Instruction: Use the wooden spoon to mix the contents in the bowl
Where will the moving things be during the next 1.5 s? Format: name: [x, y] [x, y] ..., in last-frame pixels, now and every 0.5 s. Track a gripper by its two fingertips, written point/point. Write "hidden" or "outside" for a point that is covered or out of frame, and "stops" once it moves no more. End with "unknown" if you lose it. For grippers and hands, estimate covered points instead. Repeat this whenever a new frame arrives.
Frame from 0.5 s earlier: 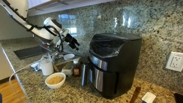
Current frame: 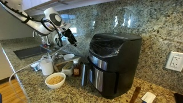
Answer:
gripper: [76, 46]/[76, 42] [69, 50]/[69, 46] [59, 55]/[62, 52] [56, 61]/[60, 57]

